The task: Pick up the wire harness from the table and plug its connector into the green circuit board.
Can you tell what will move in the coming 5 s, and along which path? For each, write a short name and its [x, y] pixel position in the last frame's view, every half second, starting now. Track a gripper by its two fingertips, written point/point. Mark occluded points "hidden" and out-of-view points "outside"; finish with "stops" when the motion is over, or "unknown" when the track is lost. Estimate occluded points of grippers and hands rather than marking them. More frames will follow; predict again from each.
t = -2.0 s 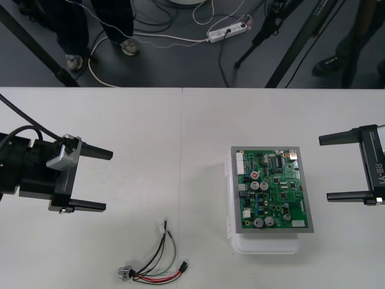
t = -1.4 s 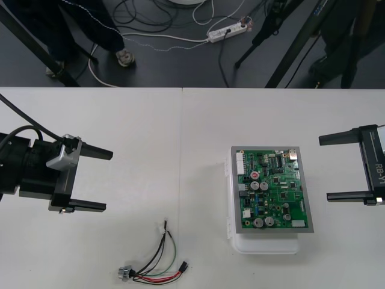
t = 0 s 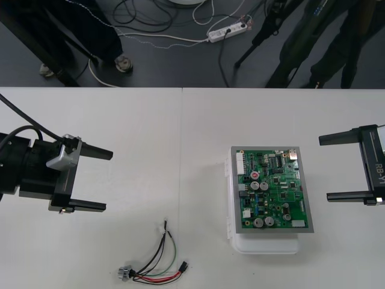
robot's left gripper: [101, 208]/[109, 162] [101, 208]/[109, 162] [101, 208]/[109, 162] [105, 216]/[112, 171] [102, 216]/[109, 171] [90, 233]/[102, 186] [86, 245]/[98, 198] [87, 261]/[100, 214] [92, 280]/[104, 234] [101, 284]/[108, 239] outside/[112, 253]
robot's right gripper: [325, 191]/[318, 142] [325, 191]/[318, 142] [326, 197]/[320, 150] [328, 196]/[319, 146] [330, 193]/[320, 140] [326, 194]/[314, 142] [309, 188]/[301, 137] [305, 175]/[301, 125] [292, 178]/[286, 128] [277, 180]/[269, 128] [275, 178]/[268, 125]

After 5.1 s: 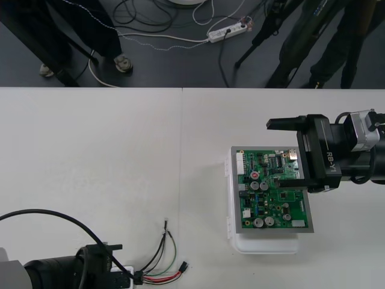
wire harness: [155, 260] [155, 260] [155, 260] [155, 260] [155, 260] [155, 260] [155, 260] [158, 258] [160, 256] [163, 248] [164, 232]
robot's left gripper: outside/[114, 254] outside/[124, 251] outside/[121, 249] outside/[123, 251] outside/[123, 252] outside/[126, 255] outside/[126, 254] [122, 278]/[125, 264] [125, 277]/[128, 264] [127, 274]/[130, 260] [133, 255]/[135, 242]

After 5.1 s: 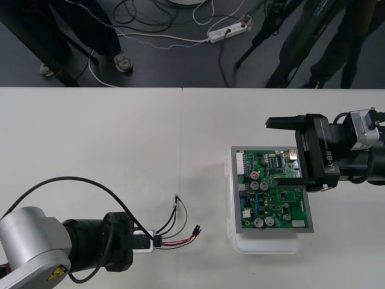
wire harness: [165, 228] [155, 206] [151, 168] [152, 139] [156, 116] [168, 105] [189, 118] [212, 142] [232, 167] [252, 191] [259, 197]
robot's left gripper: [134, 250]/[135, 236] [118, 227]/[120, 213] [112, 198]/[113, 183] [119, 165]/[118, 149] [127, 147]/[127, 132] [134, 137]/[135, 121] [155, 159]/[159, 141] [169, 184]/[176, 168] [187, 235]/[197, 219] [195, 254]/[207, 237] [206, 257]/[219, 244]

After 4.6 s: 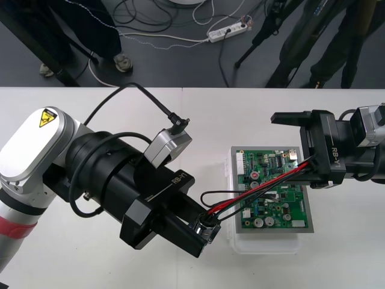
wire harness: [256, 196] [260, 198] [265, 199] stops
robot's left gripper: [198, 253]/[210, 237] [208, 259]/[220, 245] [207, 261]/[221, 248] stops
robot's right gripper: [278, 172]/[272, 119] [278, 171]/[272, 118] [278, 171]/[272, 118] [278, 171]/[272, 118] [298, 167]/[288, 113] [329, 153]/[308, 103] [339, 159]/[304, 105] [357, 180]/[297, 119] [367, 200]/[292, 135] [363, 197]/[292, 136] [326, 166]/[317, 158]

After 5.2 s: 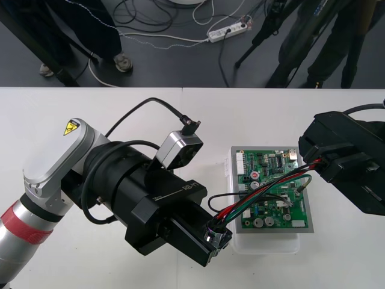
wire harness: [265, 197] [265, 194] [265, 190] [268, 180] [289, 163] [296, 155] [280, 155] [263, 154] [250, 153] [248, 149] [244, 147]
robot's left gripper: [205, 261]/[220, 248] [199, 267]/[225, 244] [190, 273]/[231, 237] [185, 238]/[218, 203] [176, 219]/[204, 186] [174, 191]/[193, 150] [175, 171]/[183, 129] [180, 166]/[184, 114] [190, 179]/[195, 123] [208, 183]/[211, 126] [224, 169]/[223, 111]
robot's right gripper: [326, 166]/[316, 158] [326, 166]/[316, 158] [325, 166]/[317, 158] [332, 163]/[324, 155] [346, 143]/[339, 136] [343, 136]/[338, 129] [316, 145]/[312, 138] [291, 153]/[289, 145] [273, 141]/[272, 133] [267, 132]/[267, 124] [261, 132]/[261, 124]

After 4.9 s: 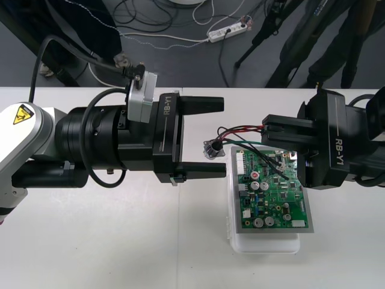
wire harness: [245, 146] [240, 150] [238, 152] [237, 153] [237, 153] stops
robot's left gripper: [221, 171]/[221, 113] [234, 175]/[235, 114] [240, 184]/[242, 123] [241, 187]/[244, 125] [242, 186]/[246, 120] [243, 185]/[247, 119] [243, 181]/[247, 123] [244, 180]/[247, 122] [245, 156]/[246, 144] [245, 149]/[245, 147] [245, 149]/[245, 147]
robot's right gripper: [263, 131]/[264, 122] [256, 136]/[257, 128] [253, 137]/[253, 129] [252, 139]/[252, 130] [252, 139]/[252, 131] [252, 139]/[252, 131] [252, 140]/[253, 131] [252, 140]/[253, 132] [253, 140]/[253, 132] [253, 141]/[253, 133] [258, 161]/[258, 117]

